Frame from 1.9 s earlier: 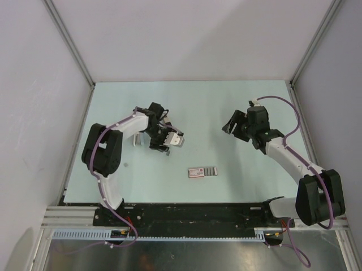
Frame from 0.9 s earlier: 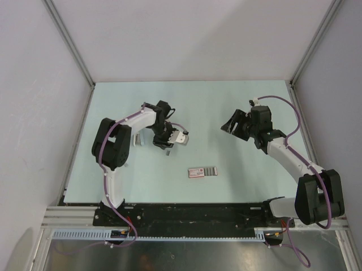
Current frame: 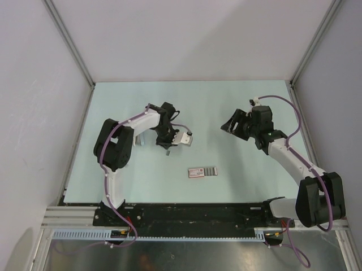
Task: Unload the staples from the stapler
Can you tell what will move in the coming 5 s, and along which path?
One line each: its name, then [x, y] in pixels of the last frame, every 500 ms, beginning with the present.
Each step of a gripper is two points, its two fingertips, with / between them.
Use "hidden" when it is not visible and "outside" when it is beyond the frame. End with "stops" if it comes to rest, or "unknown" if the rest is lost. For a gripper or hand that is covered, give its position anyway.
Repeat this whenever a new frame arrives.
long staple strip: hidden hidden [184, 120] [191, 116] [188, 92] [187, 105] [187, 113] [188, 115] [188, 116] [188, 116] [192, 126]
robot's left gripper: [168, 148]/[168, 149] [173, 125]/[173, 126] [190, 115]/[190, 116] [197, 110]/[197, 110] [187, 68]/[187, 68] [191, 100]/[191, 100] [189, 106]/[189, 106] [191, 109]/[190, 109] [190, 109]/[190, 109] [190, 109]/[190, 109] [186, 110]/[185, 110]
robot's right gripper: [222, 127]/[232, 132] [220, 126]/[230, 130] [202, 132]/[214, 130] [193, 131]/[200, 121] [191, 126]/[199, 117] [197, 119]/[203, 111] [190, 119]/[194, 113] [187, 116]/[191, 113] [187, 115]/[189, 113] [186, 115]/[187, 114] [191, 120]/[193, 120]

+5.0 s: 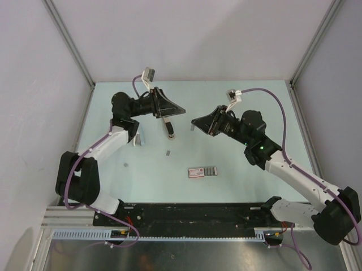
long staple strip: [192, 127] [199, 144] hidden hidden hidden hidden hidden hidden hidden hidden hidden
robot's left gripper: [185, 110]/[184, 110] [177, 119]/[180, 120] [167, 132]/[172, 136] [167, 139]/[172, 143] stops
robot's right gripper: [192, 121]/[194, 120] [199, 143]/[200, 143] [203, 164]/[205, 164] [205, 168]/[207, 168] stops

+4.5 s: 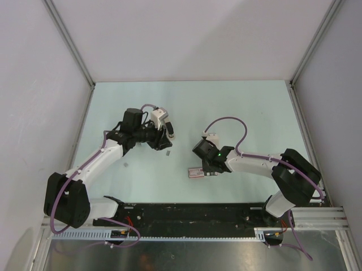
robot's left gripper: [168, 141]/[172, 144] [168, 141]/[172, 144] [168, 141]/[172, 145] [169, 141]/[173, 145] [169, 141]/[173, 145] [169, 141]/[173, 145] [169, 141]/[173, 145] [171, 143]/[175, 147] [176, 157]/[178, 162] [177, 167]/[179, 172] [179, 166]/[180, 172]
robot's right gripper: [206, 168]/[209, 168] [206, 167]/[208, 167] [207, 165]/[209, 165] [207, 165]/[209, 165] [207, 167]/[209, 166] [204, 167]/[209, 167] [201, 166]/[209, 166] [204, 162]/[209, 162] [209, 159]/[209, 159] [207, 162]/[207, 162] [208, 166]/[208, 166]

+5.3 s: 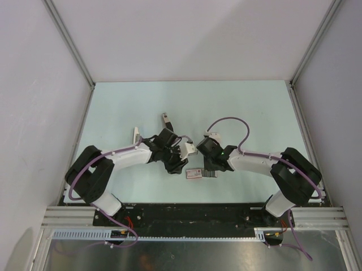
robot's left gripper: [180, 167]/[181, 173] [183, 168]/[184, 174] [184, 168]/[185, 173] [184, 167]/[185, 172] [185, 165]/[186, 171] [185, 165]/[187, 170] [184, 163]/[186, 171] [170, 146]/[176, 155] [164, 147]/[171, 154] [166, 149]/[172, 154] [168, 149]/[171, 152]
robot's right gripper: [208, 167]/[208, 167] [211, 159]/[212, 159] [218, 173]/[222, 174] [215, 170]/[217, 171] [213, 169]/[215, 169] [209, 168]/[211, 169] [210, 166]/[211, 167] [210, 163]/[213, 164] [212, 163]/[216, 164] stops

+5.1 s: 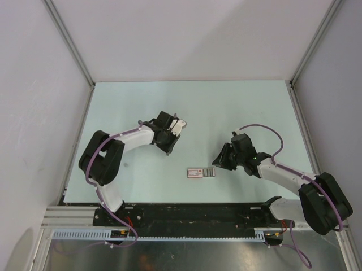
short staple strip: [168, 153] [168, 153] [167, 154] [166, 155] [169, 160] [172, 162] [173, 163] stops
robot's left gripper: [168, 150]/[171, 152] [167, 149]/[172, 153] [167, 149]/[170, 151] [167, 150]/[169, 152] [172, 156]/[173, 157] [175, 157]/[177, 160] [172, 157]/[177, 162] [175, 154]/[180, 159] [171, 158]/[176, 163] [172, 160]/[178, 165] [173, 161]/[178, 165]

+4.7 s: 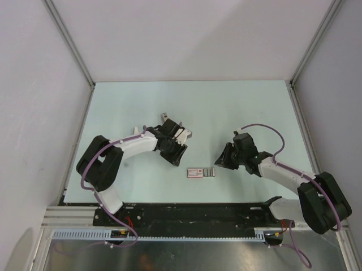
short staple strip: [175, 163] [175, 163] [175, 163] [175, 163] [174, 164] [188, 136] [197, 117] [201, 121] [201, 119] [202, 116] [203, 113]
robot's left gripper: [173, 161]/[179, 165] [174, 161]/[179, 164] [175, 161]/[179, 164] [175, 161]/[178, 163] [176, 162]/[177, 162] [190, 137]/[190, 138] [201, 113]/[201, 113] [203, 118]/[203, 118] [203, 116]/[203, 116] [204, 108]/[204, 108] [205, 108]/[205, 108]
robot's right gripper: [215, 163]/[218, 164] [215, 163]/[218, 164] [216, 163]/[218, 164] [216, 162]/[219, 163] [217, 162]/[219, 163] [215, 152]/[218, 153] [207, 123]/[211, 122] [200, 120]/[204, 118] [199, 119]/[203, 117] [202, 118]/[206, 116] [202, 112]/[204, 110]

